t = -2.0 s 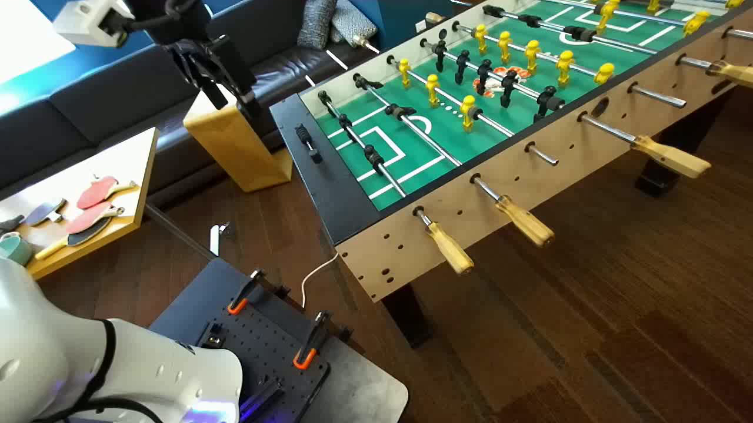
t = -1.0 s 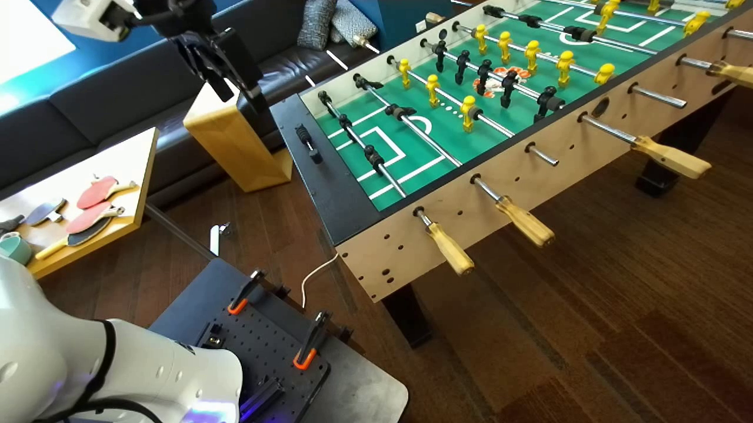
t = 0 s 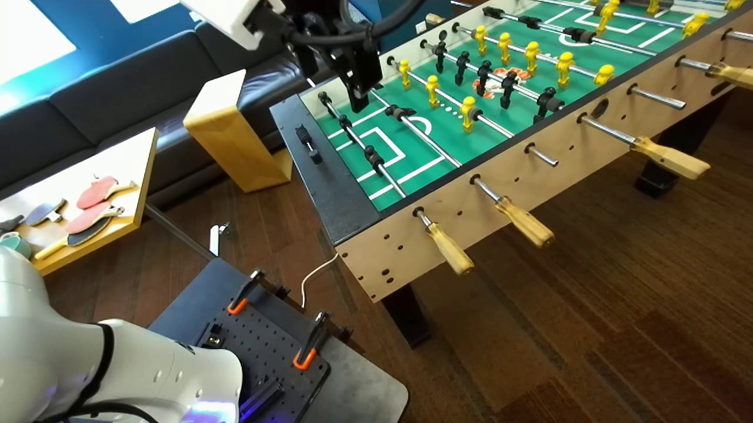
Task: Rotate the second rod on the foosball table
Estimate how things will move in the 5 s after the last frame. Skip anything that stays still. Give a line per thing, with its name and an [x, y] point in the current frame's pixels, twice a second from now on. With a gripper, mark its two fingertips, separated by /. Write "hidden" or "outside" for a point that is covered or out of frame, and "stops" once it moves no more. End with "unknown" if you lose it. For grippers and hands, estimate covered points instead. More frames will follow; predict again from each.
gripper: [361, 103]/[314, 74] [371, 97]/[324, 66] [446, 90]/[394, 54] [495, 111]/[444, 69] [515, 163]/[474, 116] [518, 164]/[477, 117] [534, 190]/[505, 141] [539, 221]/[517, 183] [543, 223]/[521, 187] [555, 250]/[529, 220] [549, 268]/[525, 242]

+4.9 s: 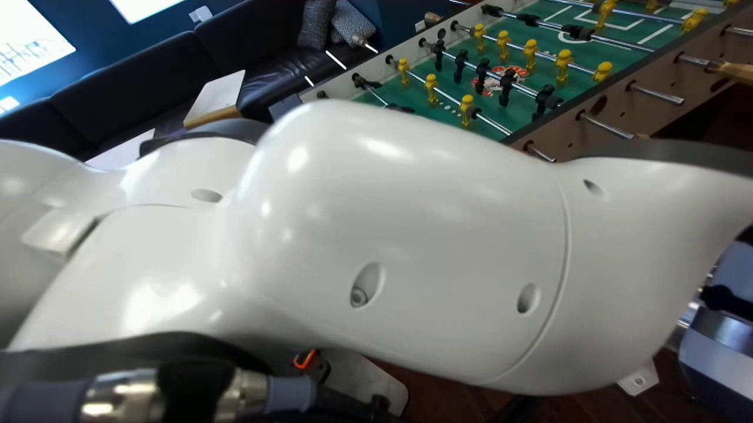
gripper: [553, 266]/[528, 239] [551, 268]/[526, 242] [540, 266]/[519, 242] [540, 255]/[522, 233] [538, 246]/[525, 224] [533, 239]/[522, 218] [528, 235]/[521, 222] [524, 236]/[520, 229] [543, 242]/[533, 223] [548, 245]/[538, 220] [539, 243]/[531, 217]

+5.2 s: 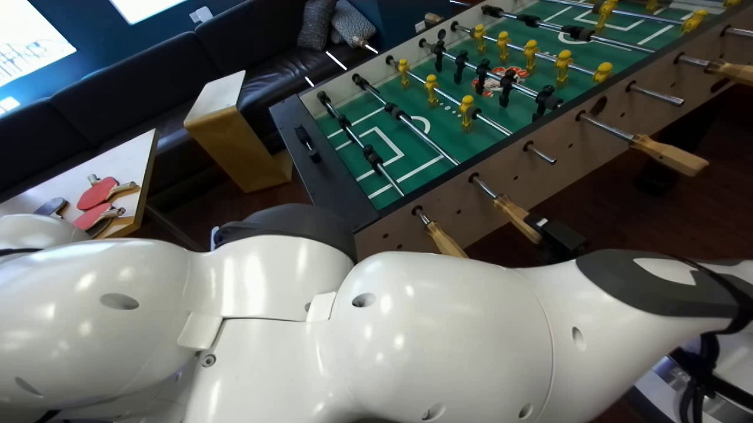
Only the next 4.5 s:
gripper: [536, 244]/[528, 219] [535, 244]/[528, 219] [534, 241]/[527, 217] [534, 236]/[529, 215] [530, 238]/[527, 227] [530, 238]/[527, 227] [526, 238]/[529, 223] stops

